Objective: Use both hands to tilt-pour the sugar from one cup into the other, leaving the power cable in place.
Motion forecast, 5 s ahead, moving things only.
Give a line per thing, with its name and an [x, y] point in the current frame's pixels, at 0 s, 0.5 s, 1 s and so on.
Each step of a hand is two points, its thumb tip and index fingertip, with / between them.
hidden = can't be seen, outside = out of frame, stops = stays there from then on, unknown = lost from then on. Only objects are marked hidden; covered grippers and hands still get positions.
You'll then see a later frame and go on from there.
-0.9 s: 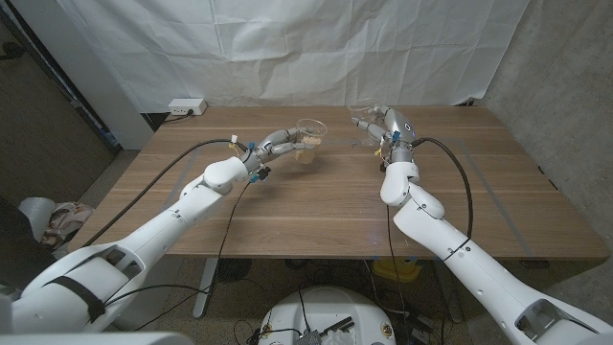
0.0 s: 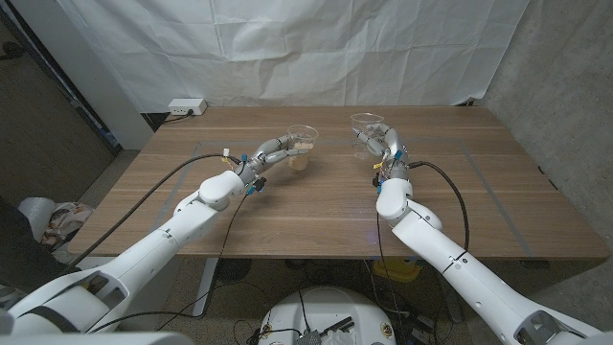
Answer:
clear plastic cup with brown sugar: [301, 147] [297, 150] [295, 154] [293, 158] [291, 162] stops
empty clear plastic cup: [365, 135] [365, 144] [362, 149] [359, 155] [356, 160] stops
left robot hand: [307, 150]/[301, 138] [304, 153]/[296, 142] [302, 157]/[294, 146] [300, 161]/[293, 149] [299, 165]/[291, 153] [298, 166]/[290, 154] [298, 168]/[288, 154] [299, 169]/[287, 153] [300, 168]/[286, 150] [297, 162]/[284, 147] [284, 150]/[271, 140]
right robot hand: [353, 130]/[367, 126] [351, 137]/[365, 135] [349, 143]/[363, 140] [346, 149]/[362, 145] [344, 154]/[360, 150] [342, 158]/[360, 153] [340, 159]/[361, 152] [339, 160]/[363, 151] [338, 159]/[361, 146] [339, 156]/[359, 145] [343, 150]/[360, 143]

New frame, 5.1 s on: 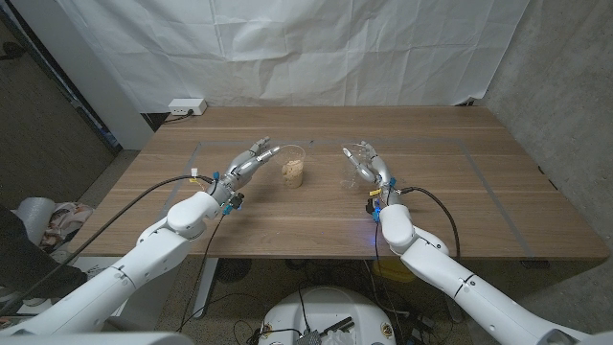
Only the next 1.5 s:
empty clear plastic cup: [355, 165] [355, 160] [348, 159] [334, 164]
left robot hand: [281, 148]/[268, 138] [268, 141]/[256, 130] [263, 136]/[252, 125] [262, 133]/[251, 123]

